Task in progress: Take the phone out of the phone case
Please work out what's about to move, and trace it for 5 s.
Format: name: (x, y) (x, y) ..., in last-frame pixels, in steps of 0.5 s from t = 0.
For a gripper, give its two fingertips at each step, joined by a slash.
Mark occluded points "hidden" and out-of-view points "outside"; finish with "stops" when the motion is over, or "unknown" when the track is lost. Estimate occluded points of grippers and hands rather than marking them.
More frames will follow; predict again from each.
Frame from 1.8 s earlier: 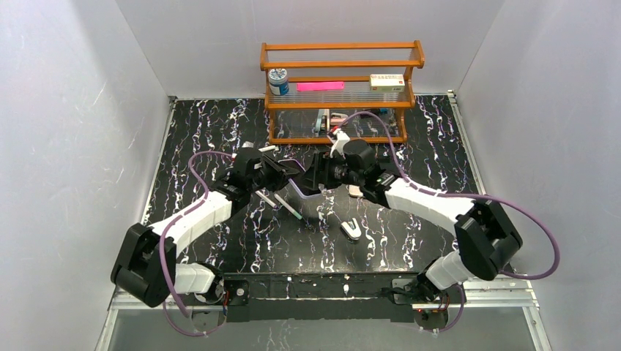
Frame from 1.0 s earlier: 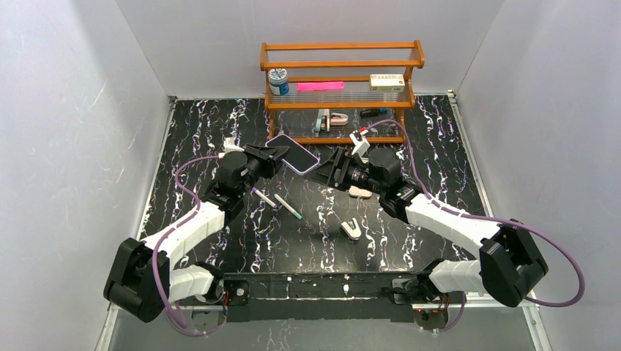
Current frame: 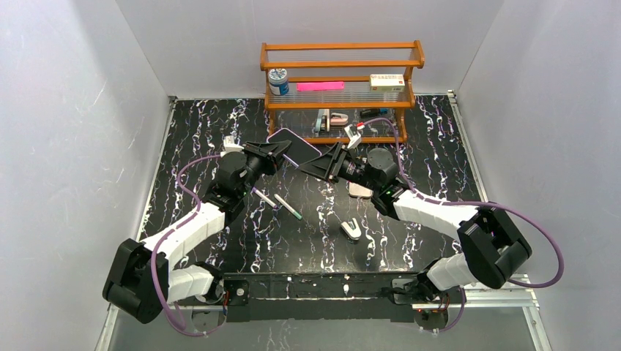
black smartphone with dark purple edge: (293, 148) (292, 141) (291, 139) (289, 138) (296, 143) (302, 151) (308, 158) (308, 160) (307, 158) (306, 155) (305, 152)
lavender phone case: (293, 148) (292, 141) (291, 139) (289, 138) (296, 143) (302, 151) (308, 158) (308, 160) (307, 158) (306, 155) (305, 152)
robot's left gripper: (290, 143)/(290, 142) (290, 138)/(289, 136) (287, 133)/(286, 130) (287, 134)/(286, 131) (297, 140)/(297, 140) (306, 147)/(307, 147) (309, 153)/(309, 153) (309, 155)/(309, 155) (309, 152)/(309, 152) stops
robot's right gripper: (300, 165)/(302, 168) (300, 164)/(300, 164) (296, 161)/(297, 160) (298, 164)/(298, 163) (320, 172)/(329, 159) (326, 191)/(330, 171) (324, 195)/(323, 181) (320, 191)/(320, 186) (320, 188)/(319, 184) (320, 185)/(318, 180) (316, 181)/(315, 177)

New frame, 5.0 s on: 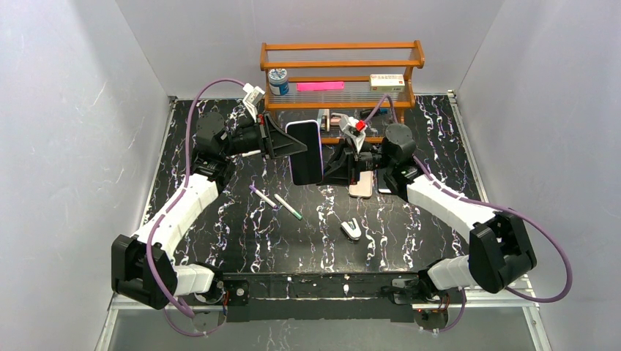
black smartphone with dark purple edge: (305, 152) (305, 148) (306, 150) (314, 152) (317, 154) (315, 157) (313, 158) (313, 157) (314, 156) (313, 164) (307, 180)
lavender phone case: (305, 152) (305, 148) (306, 150) (314, 152) (317, 154) (317, 157) (316, 158) (316, 157) (318, 156) (319, 158) (328, 158)
robot's left gripper: (307, 148)/(307, 148) (307, 144)/(307, 144) (307, 146)/(308, 146) (293, 156)/(307, 150) (289, 154)/(315, 153) (297, 163)/(321, 172) (303, 169)/(317, 177) (302, 168)/(310, 173) (304, 169)/(306, 170) (303, 176)/(303, 176) (292, 176)/(292, 176)
robot's right gripper: (316, 181)/(315, 177) (313, 169)/(313, 165) (313, 165)/(313, 164) (318, 164)/(319, 163) (320, 168)/(322, 169) (316, 172)/(317, 173) (314, 172)/(316, 174) (313, 171)/(314, 172) (310, 169)/(311, 170) (311, 174)/(313, 176) (325, 172)/(328, 173)

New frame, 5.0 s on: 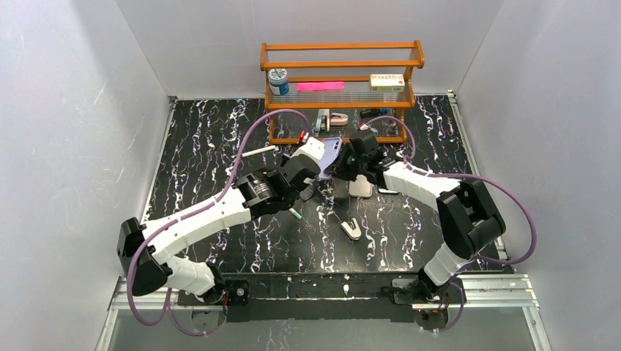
black smartphone with dark purple edge: (307, 181) (298, 181) (298, 181) (298, 182) (305, 183) (317, 180) (326, 171) (348, 161) (393, 157) (420, 167) (409, 171)
lavender phone case: (329, 158) (332, 170) (333, 175) stops
robot's left gripper: (289, 176)/(290, 177) (277, 179)/(278, 180) (279, 180)/(280, 180) (286, 180)/(286, 180) (297, 180)/(298, 181) (304, 184)/(304, 184) (309, 187)/(310, 188) (303, 178)/(321, 193) (256, 176)/(284, 184) (242, 182)/(270, 185) (240, 180)/(269, 182)
robot's right gripper: (327, 171)/(329, 172) (333, 180)/(335, 181) (333, 185)/(341, 189) (333, 175)/(347, 182) (317, 159)/(330, 172) (309, 168)/(320, 180) (313, 175)/(315, 177) (334, 165)/(336, 166) (402, 150)/(403, 150) (419, 168)/(420, 169) (406, 173)/(407, 173)

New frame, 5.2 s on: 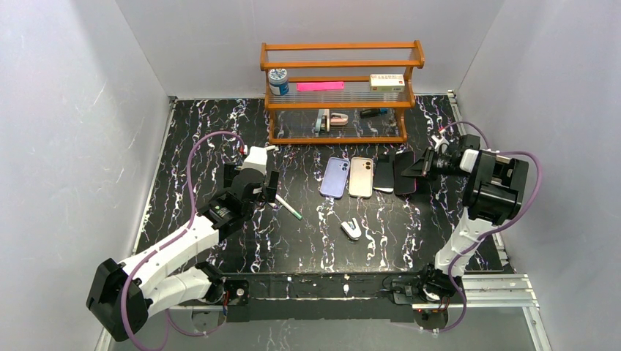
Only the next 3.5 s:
robot's left gripper: (240, 180)/(269, 182) (240, 179)/(269, 182) (240, 179)/(269, 182) (239, 178)/(268, 181) (235, 179)/(264, 180) (225, 174)/(255, 171) (189, 168)/(222, 157) (157, 176)/(191, 160)
robot's right gripper: (402, 173)/(403, 174) (400, 173)/(401, 173) (400, 171)/(403, 176) (393, 170)/(400, 177) (402, 171)/(414, 180) (413, 157)/(435, 169) (453, 145)/(484, 159) (464, 151)/(494, 168)

